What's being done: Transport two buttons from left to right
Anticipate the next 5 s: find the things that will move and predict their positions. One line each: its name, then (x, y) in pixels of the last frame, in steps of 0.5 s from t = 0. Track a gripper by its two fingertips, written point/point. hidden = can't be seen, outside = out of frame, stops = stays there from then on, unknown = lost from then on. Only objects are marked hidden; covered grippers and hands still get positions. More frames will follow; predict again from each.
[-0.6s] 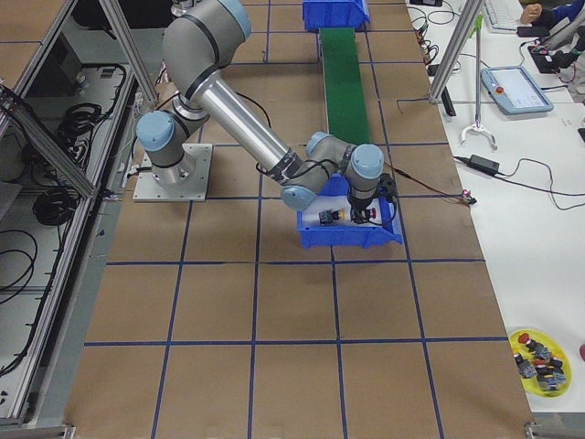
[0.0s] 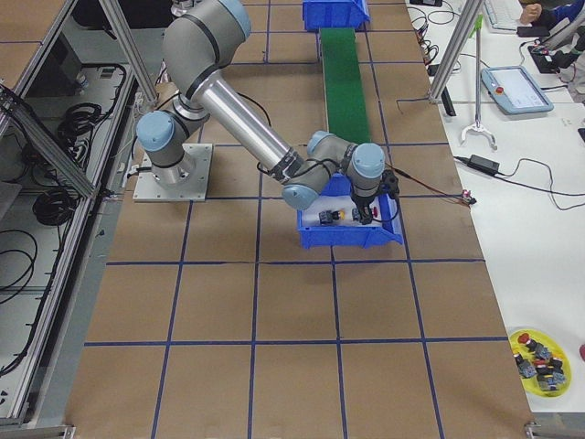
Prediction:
robot's right gripper: (357, 200)/(363, 221) (359, 188)/(367, 212) (350, 139)/(355, 163) (324, 85)/(326, 107) (314, 56)/(317, 75) stops

